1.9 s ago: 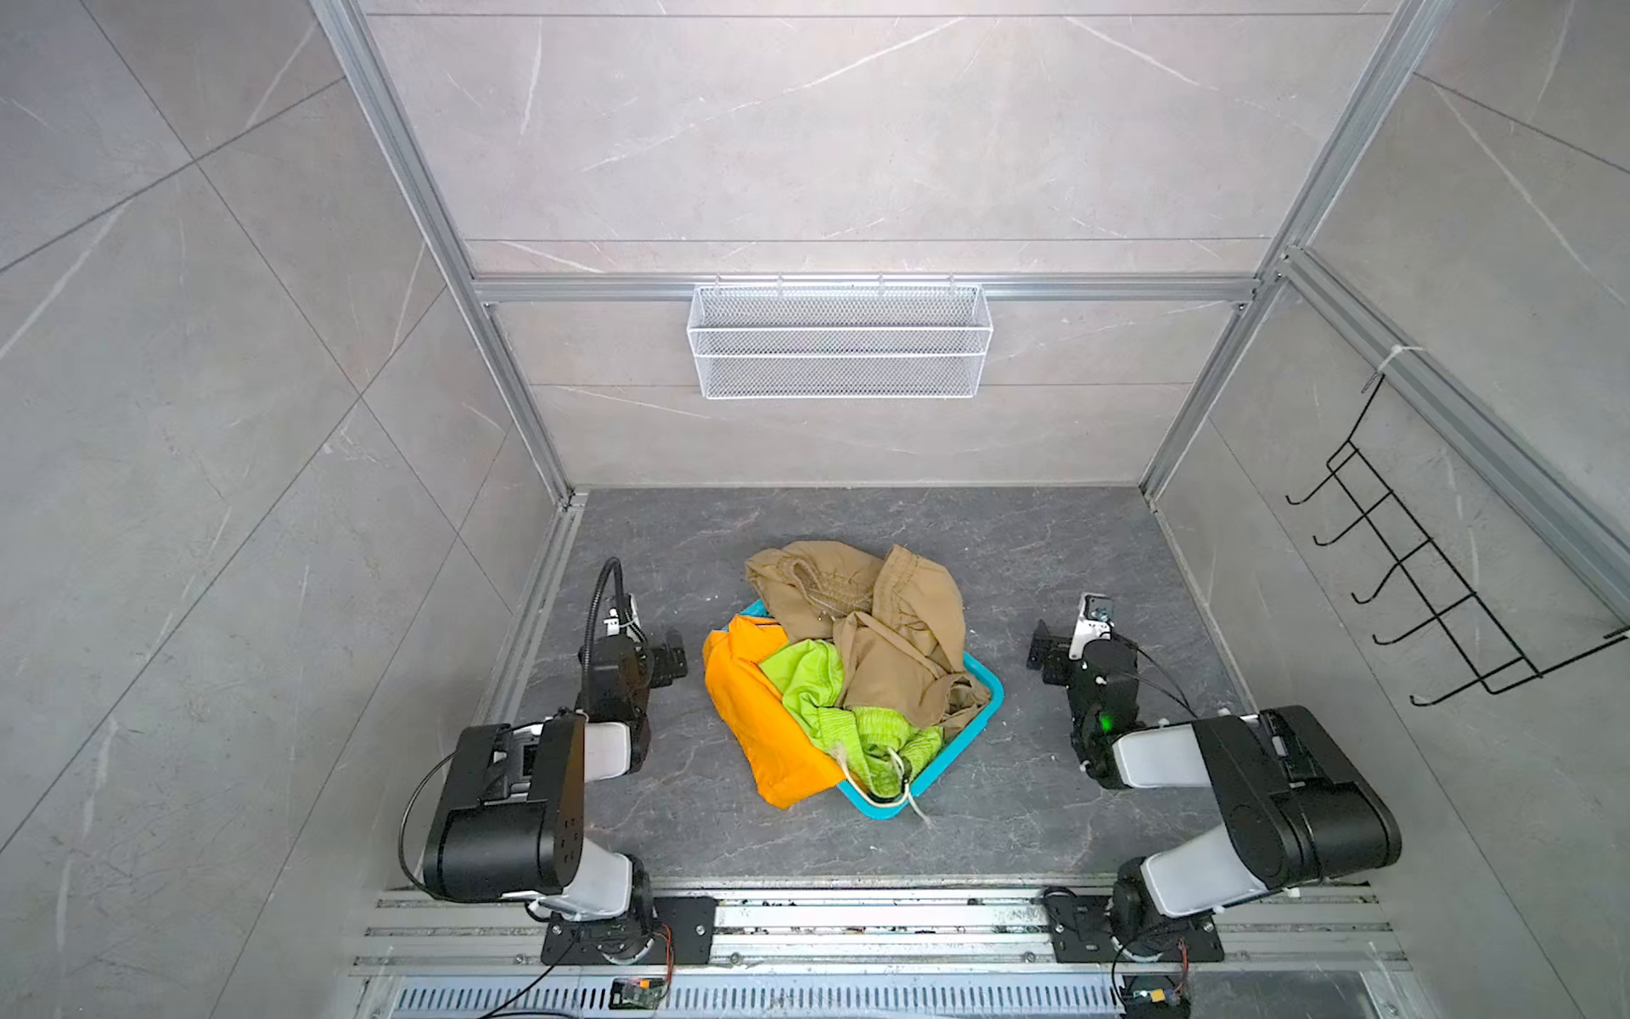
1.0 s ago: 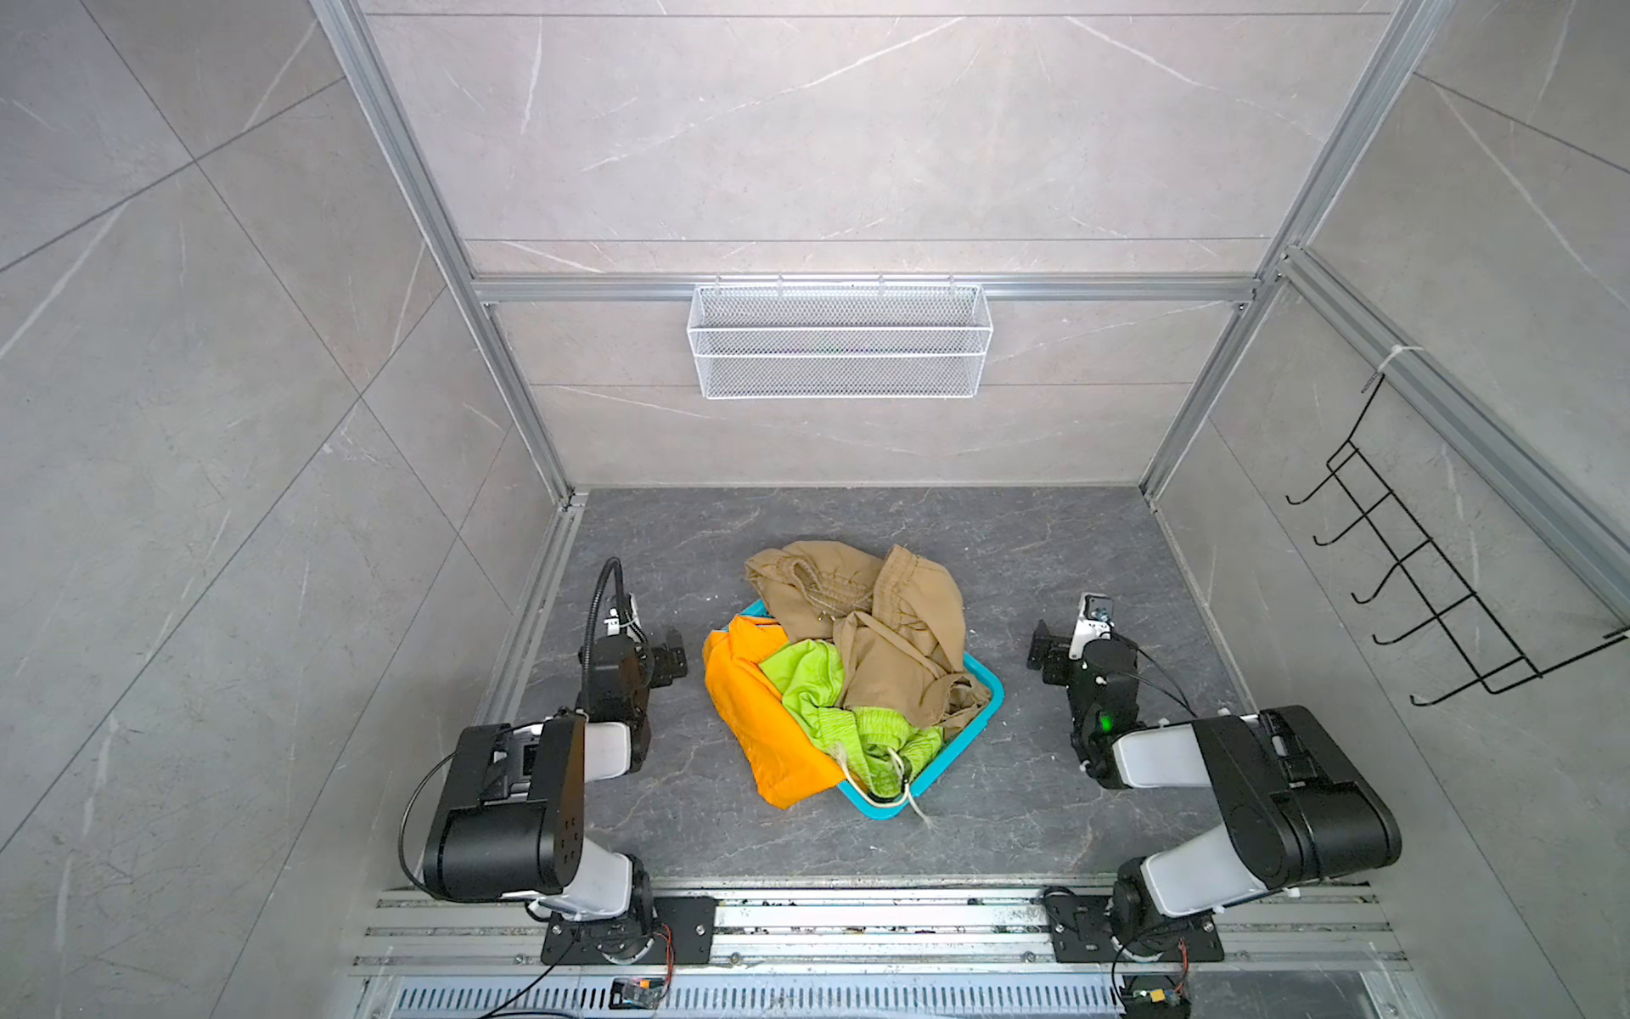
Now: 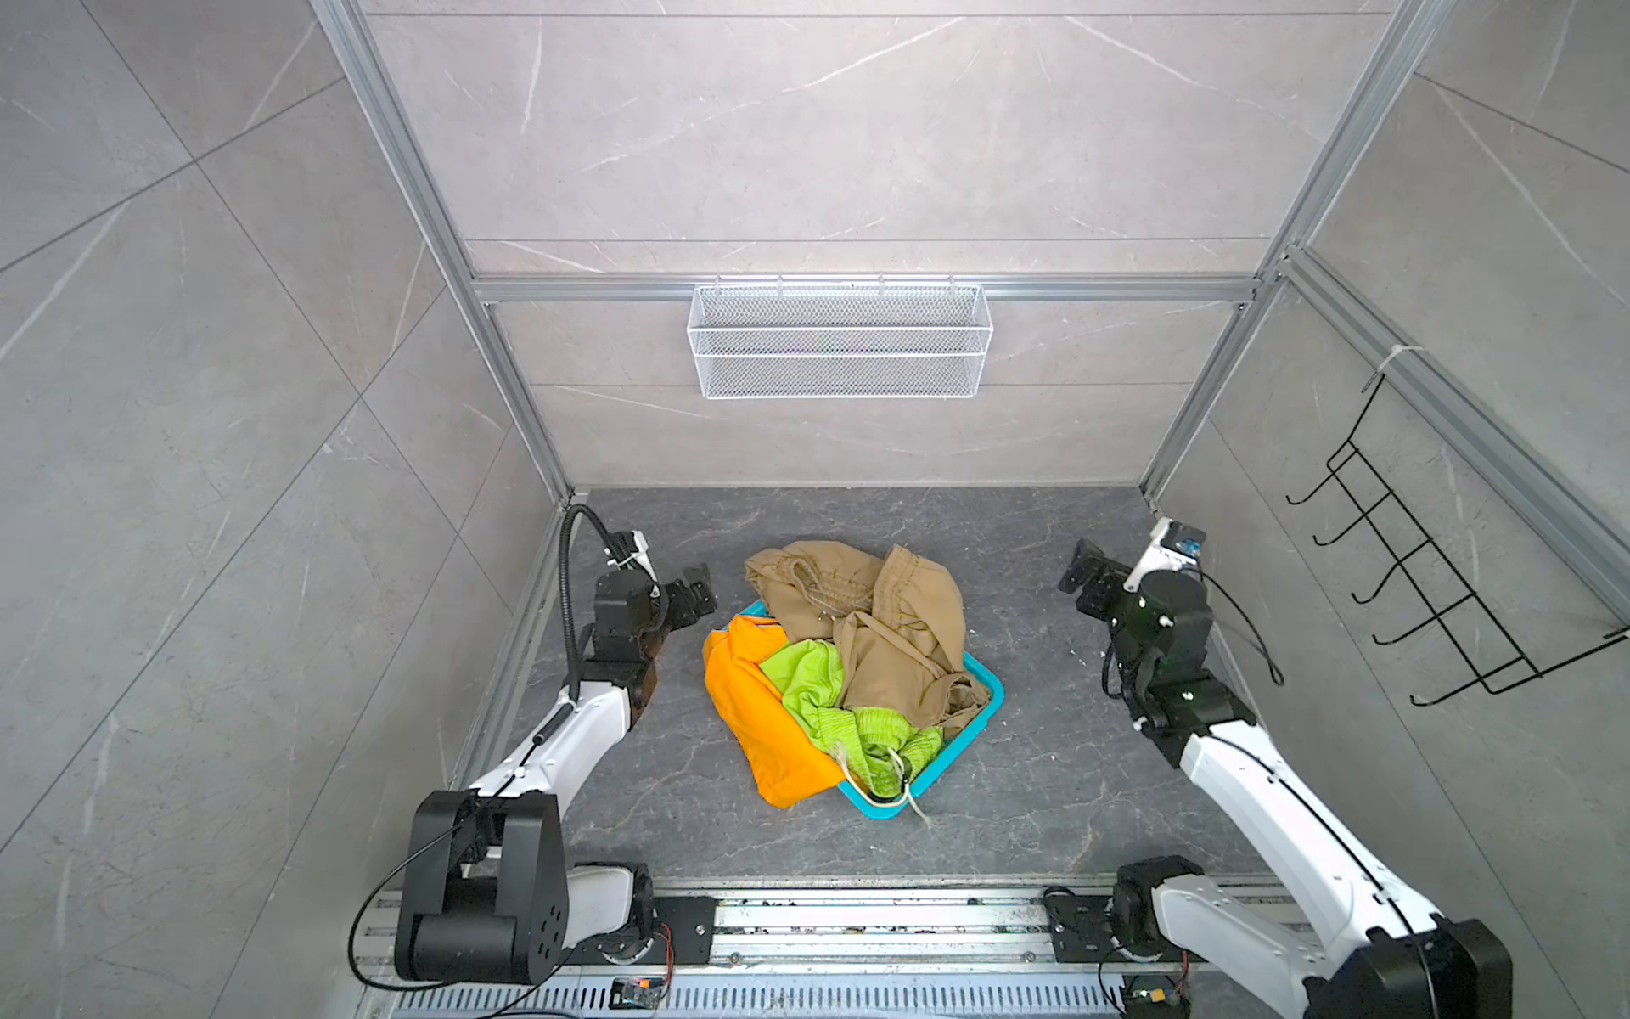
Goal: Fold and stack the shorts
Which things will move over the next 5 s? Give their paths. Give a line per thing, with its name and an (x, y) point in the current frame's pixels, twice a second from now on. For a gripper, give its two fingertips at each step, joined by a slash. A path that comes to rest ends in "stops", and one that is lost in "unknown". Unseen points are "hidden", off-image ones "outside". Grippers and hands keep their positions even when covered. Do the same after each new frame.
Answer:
tan shorts: (881, 622) (885, 616) (904, 591) (912, 581) (912, 579) (912, 578) (993, 555) (1116, 520) (1136, 513) stops
teal plastic basket: (866, 695) (871, 690) (897, 661) (907, 650) (907, 647) (907, 645) (975, 627) (1085, 568) (1103, 558) stops
orange shorts: (762, 713) (768, 709) (802, 690) (815, 683) (806, 677) (802, 667) (876, 611) (991, 550) (1011, 544) stops
lime green shorts: (848, 723) (854, 717) (882, 683) (894, 670) (894, 667) (894, 665) (955, 645) (1072, 586) (1091, 571) stops
robot's left gripper: (646, 586)/(702, 567) (687, 594)/(743, 573) (701, 625)/(754, 600) (712, 630)/(765, 604) (697, 649)/(751, 622) (700, 659)/(755, 632) (724, 660)/(777, 637) (793, 627)/(849, 612) (823, 596)/(879, 586) (854, 584)/(913, 580) (915, 569)/(978, 582)
robot's right gripper: (1079, 543)/(1145, 569) (917, 647)/(978, 639) (927, 621)/(988, 616) (877, 616)/(942, 596) (806, 721)/(852, 685) (821, 701)/(856, 674) (886, 642)/(894, 638) (996, 575)/(1005, 572) (1020, 567)/(1033, 562) (1034, 513)/(1104, 514) (1109, 545)/(1164, 578)

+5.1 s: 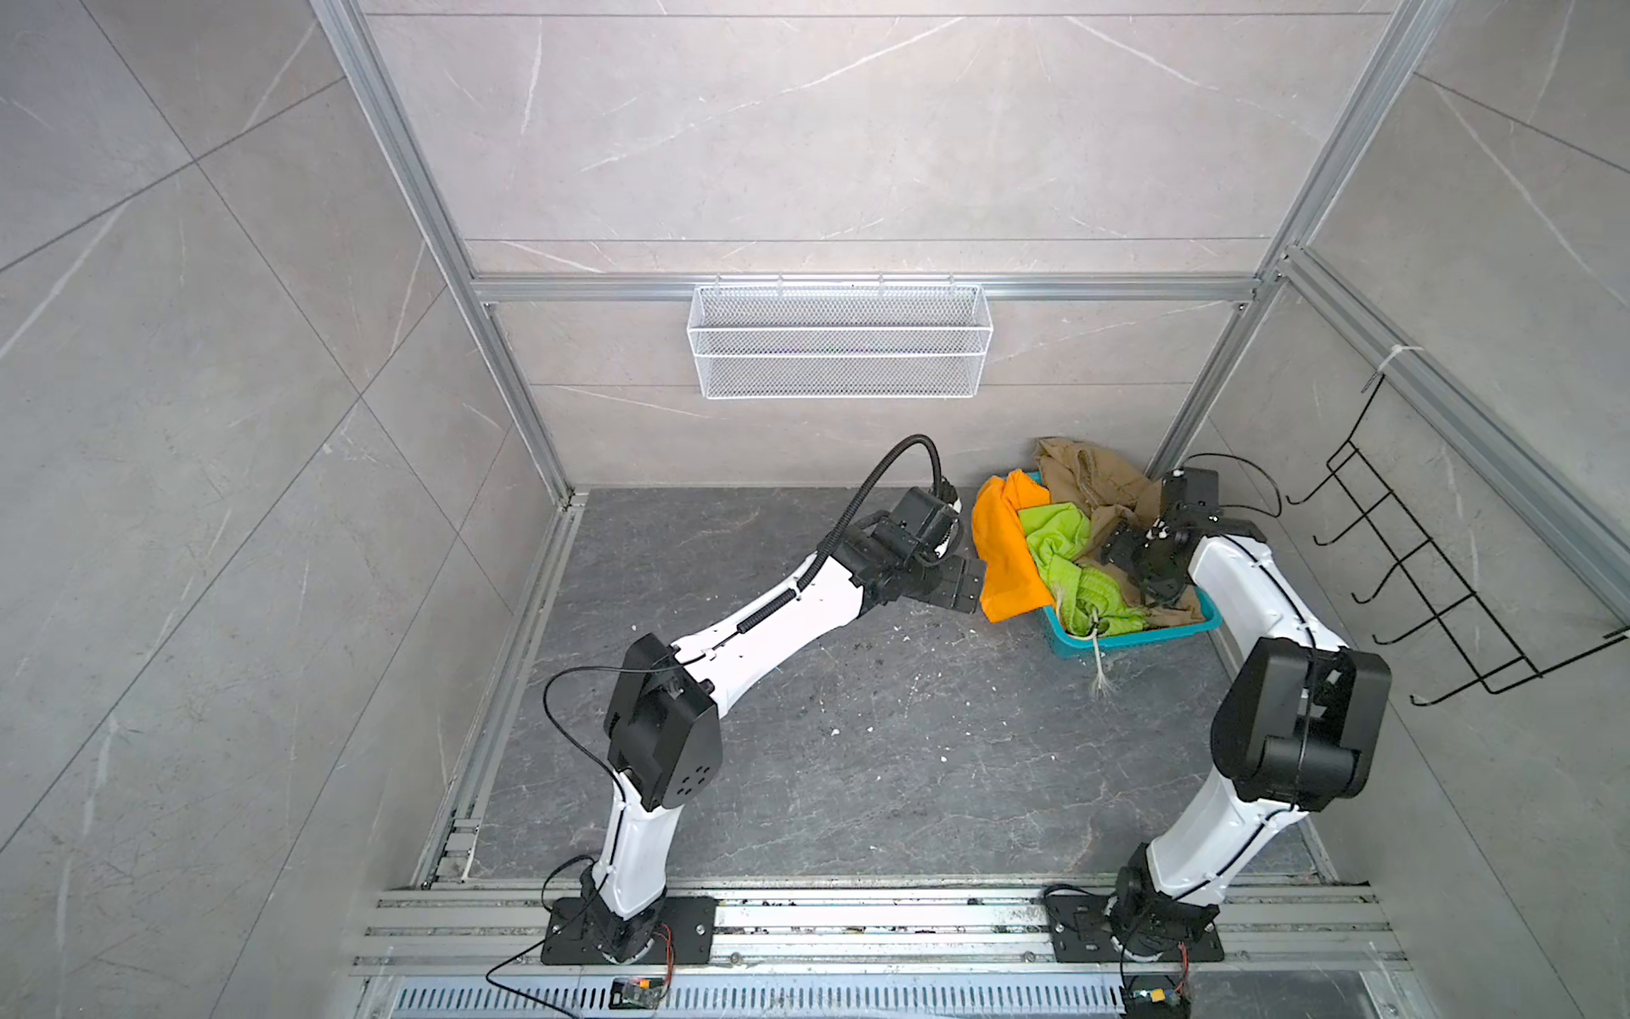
tan shorts: (1131, 520) (1131, 520) (1131, 520) (1110, 501) (1059, 454) (966, 549) (917, 624) (917, 624) (894, 636) (866, 652) (861, 647)
robot's left gripper: (917, 563)/(980, 578) (909, 568)/(969, 587) (911, 558)/(973, 577) (901, 554)/(963, 571) (822, 506)/(882, 502) (733, 521)/(791, 500) (740, 549)/(797, 529) (826, 574)/(885, 566) (816, 553)/(875, 544) (697, 543)/(751, 515) (727, 595)/(778, 568)
robot's right gripper: (1101, 556)/(1146, 586) (1127, 561)/(1137, 569) (1141, 546)/(1152, 554) (1130, 556)/(1132, 557) (1125, 409)/(1127, 411) (836, 525)/(850, 527) (946, 548)/(1006, 565) (1021, 568)/(1080, 587) (994, 549)/(996, 550) (826, 560)/(847, 561) (882, 577)/(944, 580)

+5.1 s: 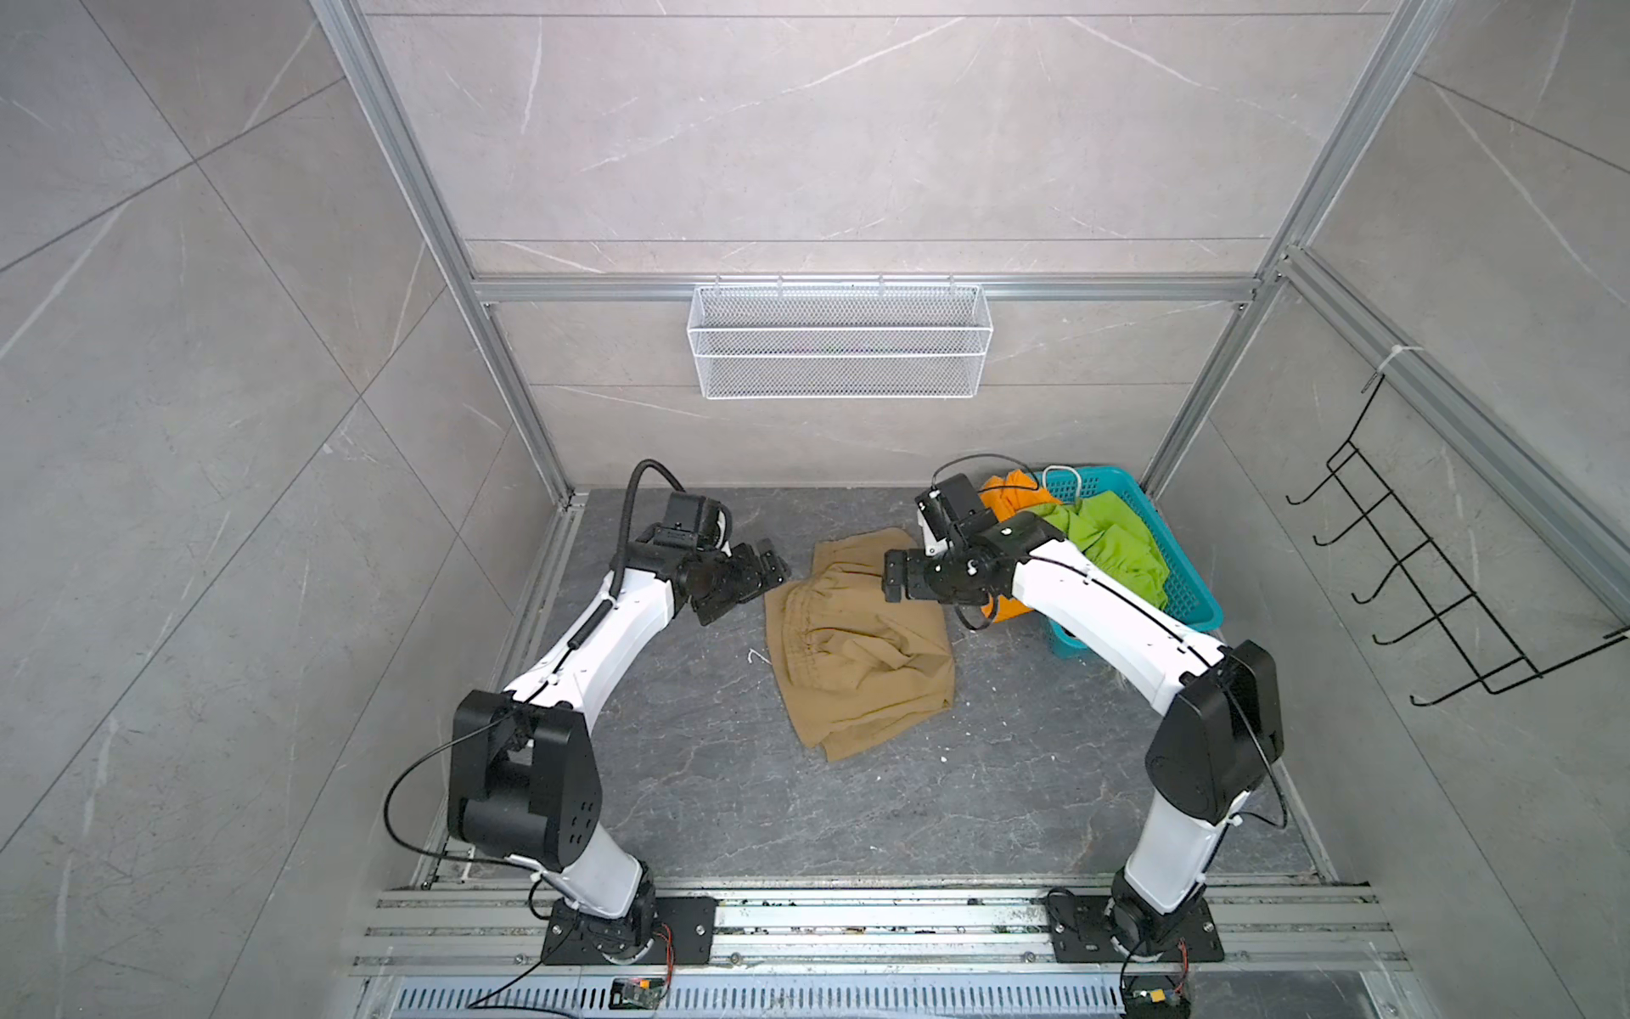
tan shorts: (861, 645) (856, 647) (871, 658) (875, 662) (877, 658) (864, 625) (828, 558) (823, 591) stops
robot's left gripper: (735, 596)/(785, 569) (756, 593)/(803, 566) (798, 587)/(837, 566) (840, 611)/(878, 590) (864, 613)/(871, 608) (858, 495)/(859, 494) (725, 493)/(725, 492) (670, 594)/(670, 593) (653, 598)/(666, 581) (659, 573)/(675, 555) (667, 569)/(683, 554)
robot's right gripper: (884, 586)/(945, 589) (889, 632)/(903, 633) (910, 598)/(913, 598) (915, 610)/(918, 610) (917, 612)/(919, 613) (924, 502)/(927, 502) (874, 600)/(924, 601) (928, 614)/(987, 621) (946, 637)/(976, 641) (986, 669)/(1006, 671) (961, 648)/(1010, 651)

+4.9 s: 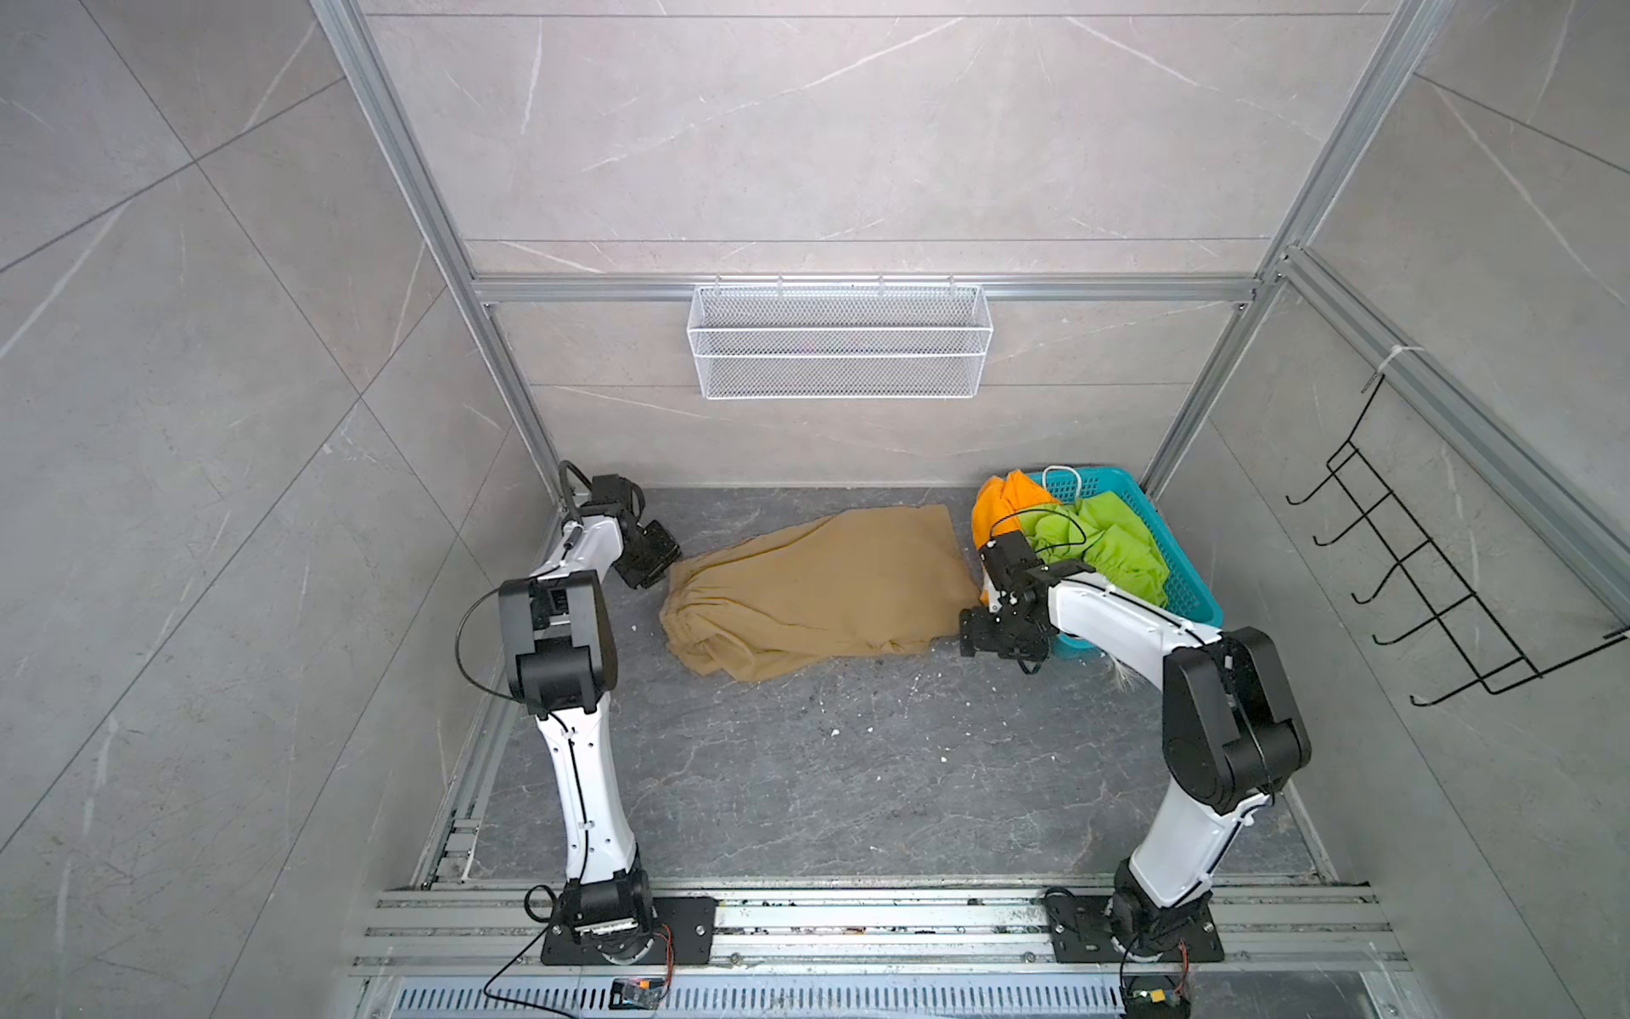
tan shorts: (820, 591) (835, 592) (849, 593) (863, 594) (849, 621) (837, 613) (838, 547) (854, 529) (846, 639) stops
robot's left gripper: (663, 568)/(680, 553) (686, 557)/(687, 556) (740, 462)/(741, 462) (810, 599)/(811, 599) (780, 592)/(780, 592) (757, 583)/(757, 583) (694, 435)/(694, 435) (708, 550)/(708, 550) (629, 663)/(659, 626) (665, 609)/(696, 578) (688, 615)/(714, 591)
robot's right gripper: (963, 649)/(1011, 653) (954, 642)/(1001, 649) (932, 555)/(986, 569) (924, 534)/(977, 552) (889, 537)/(936, 560) (892, 558)/(903, 564) (944, 441)/(946, 441) (980, 564)/(982, 565) (946, 647)/(998, 666) (904, 574)/(957, 592) (901, 597)/(952, 614)

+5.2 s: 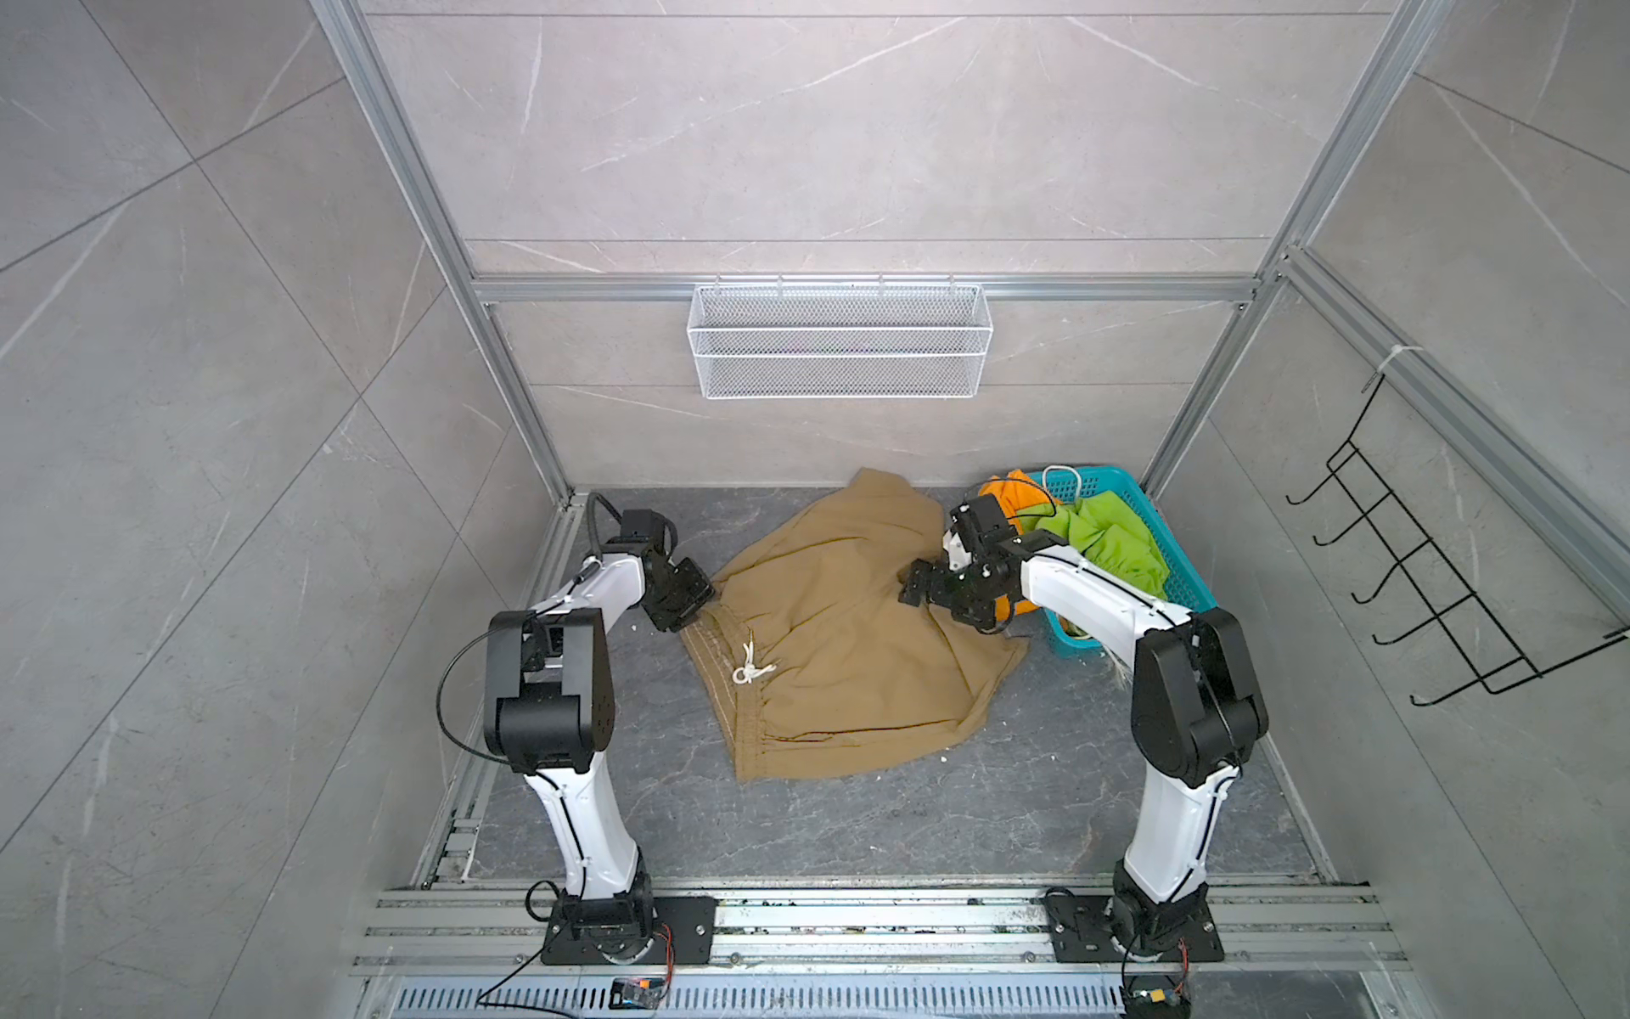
tan shorts: (851, 639) (848, 634) (812, 629) (812, 629) (812, 629) (812, 629) (831, 631) (853, 632) (858, 634) (851, 665) (846, 688)
robot's left gripper: (698, 613)/(718, 595) (697, 594)/(698, 594) (641, 603)/(649, 593) (595, 615)/(609, 602) (600, 602)/(631, 571) (610, 616)/(636, 587) (651, 599)/(651, 599) (717, 581)/(718, 581) (711, 584)/(711, 583) (680, 575)/(681, 575) (665, 568)/(666, 567)
robot's right gripper: (901, 599)/(952, 616) (911, 625)/(963, 643) (927, 643)/(980, 662) (925, 643)/(976, 663) (923, 644)/(974, 663) (921, 645)/(972, 664) (921, 632)/(971, 651) (900, 532)/(947, 550) (901, 558)/(908, 560) (945, 669)/(972, 674) (914, 538)/(966, 548)

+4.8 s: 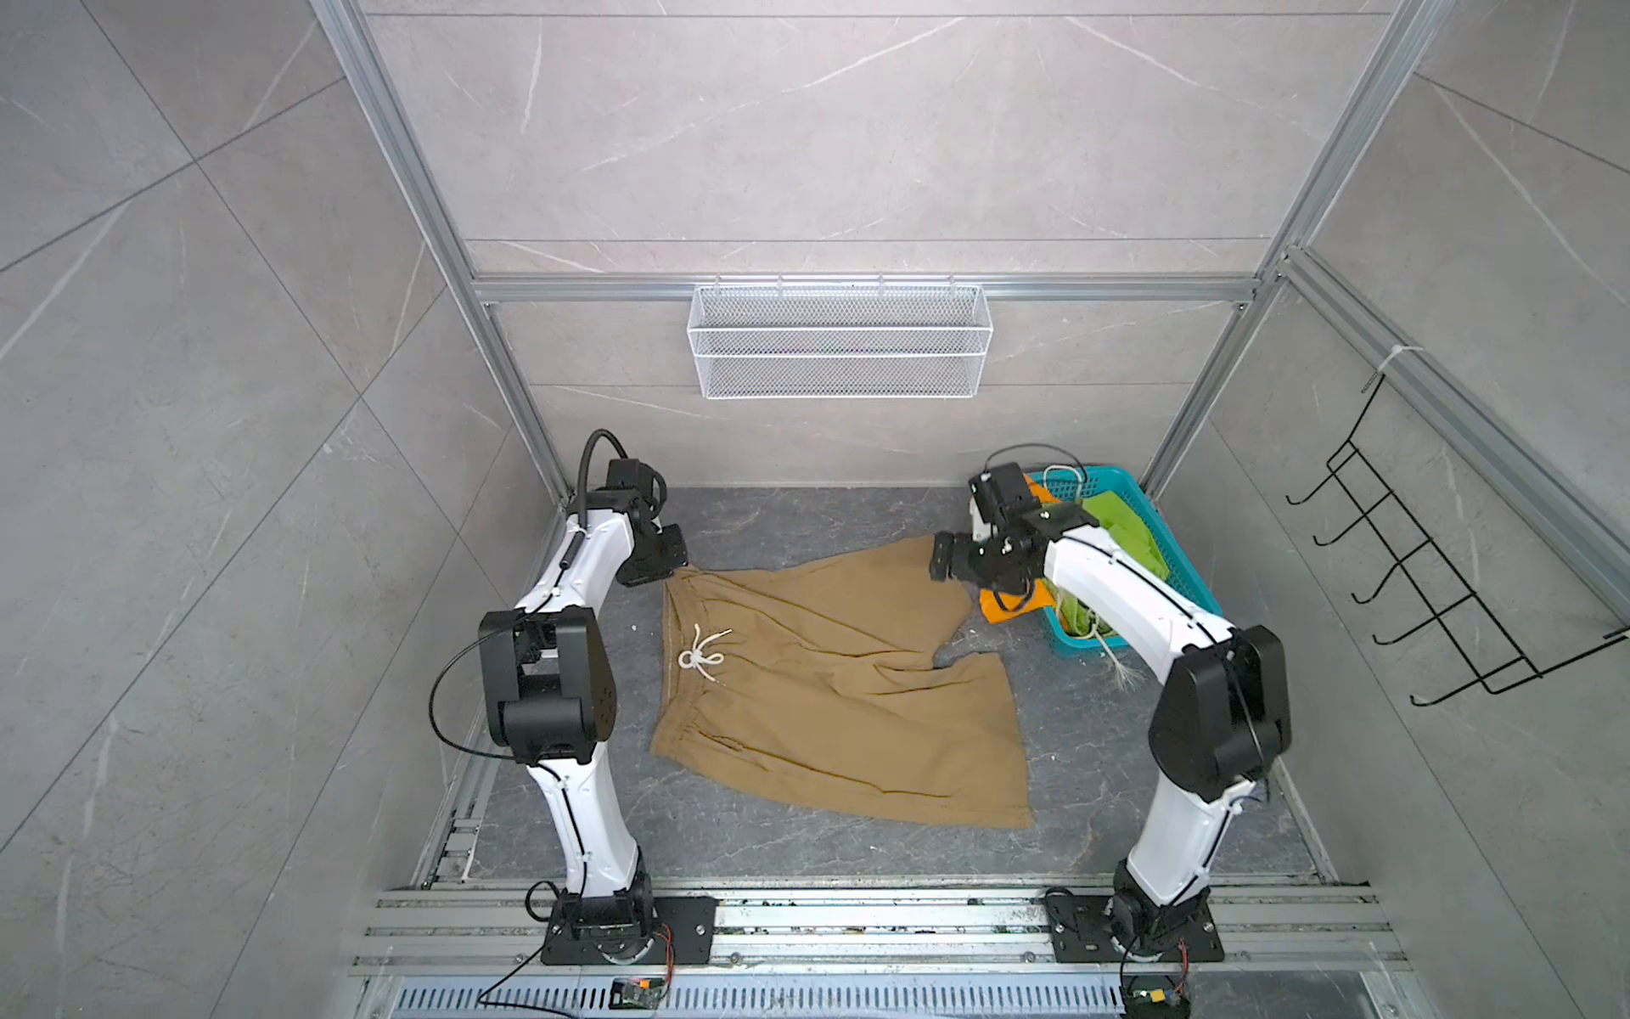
tan shorts: (846, 688) (846, 688) (846, 688) (846, 688) (846, 688) (841, 673) (838, 598) (853, 451) (893, 460) (817, 634) (815, 614)
robot's left gripper: (665, 567)/(667, 567) (671, 567)/(672, 567) (676, 571)/(677, 571) (676, 574)/(678, 574) (677, 574)/(678, 573) (681, 570)/(681, 570) (665, 469)/(665, 468) (635, 350)/(636, 350) (566, 298)/(567, 297) (656, 497)/(657, 496) (663, 483)/(664, 483)
robot's right gripper: (931, 570)/(986, 581) (897, 542)/(944, 546) (900, 549)/(942, 553) (905, 537)/(947, 544) (907, 536)/(926, 541) (919, 544)/(920, 545) (994, 420)/(995, 421) (1121, 356)/(1124, 357) (1239, 267)/(1241, 268) (976, 452)/(978, 453) (977, 447)/(979, 448)

